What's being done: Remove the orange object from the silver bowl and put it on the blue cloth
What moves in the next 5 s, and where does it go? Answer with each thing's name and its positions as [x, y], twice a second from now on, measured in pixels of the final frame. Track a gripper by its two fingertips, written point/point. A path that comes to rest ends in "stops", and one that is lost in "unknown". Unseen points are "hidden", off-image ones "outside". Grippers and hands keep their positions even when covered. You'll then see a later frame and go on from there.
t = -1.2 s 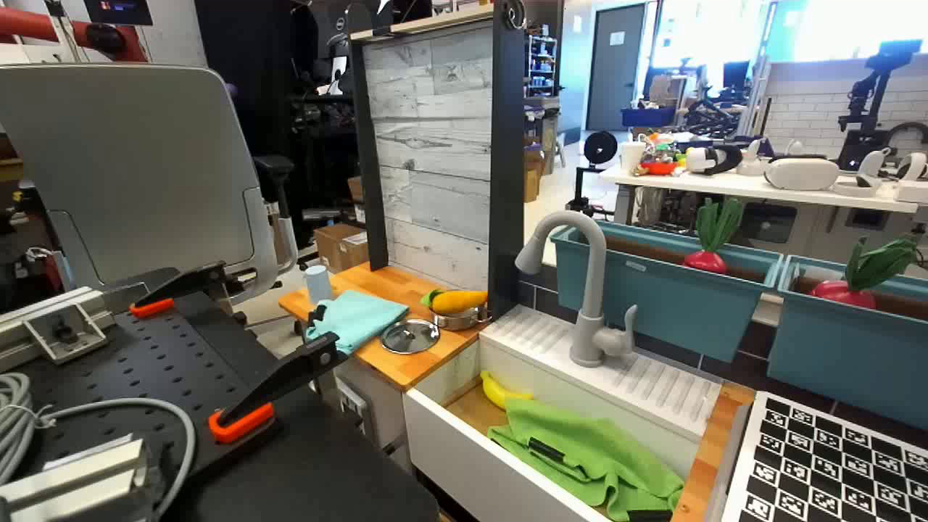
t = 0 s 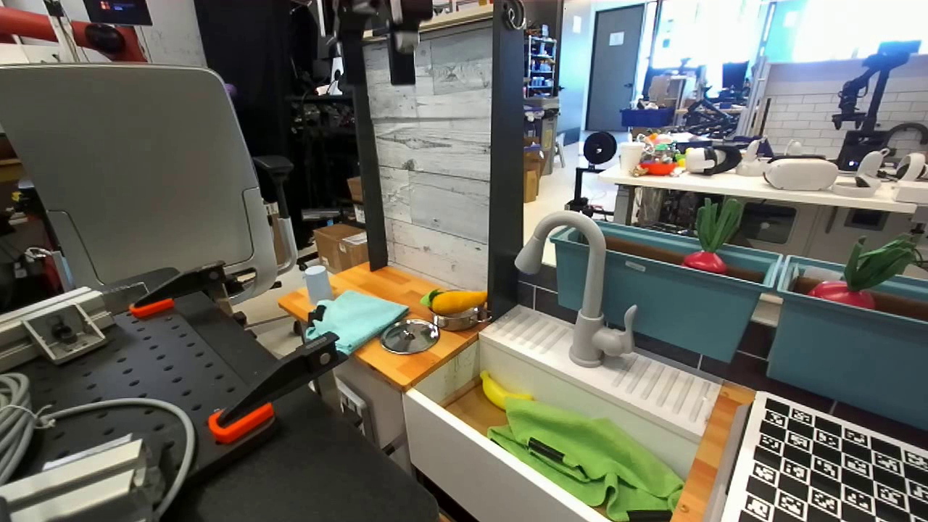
orange toy carrot: [454, 302] [454, 302] [454, 302] [454, 302] [454, 302] [454, 302] [453, 302] [447, 294] [421, 273] [381, 264] [362, 281]
gripper: [403, 82]/[359, 83] [409, 210]/[377, 193] [427, 276]/[403, 252] [456, 290]/[436, 265] [466, 300]/[450, 280] [471, 307]/[455, 286] [467, 306]/[462, 300] [459, 298]/[458, 296] [438, 268]/[436, 266] [392, 262]/[390, 260] [369, 279]/[366, 278]

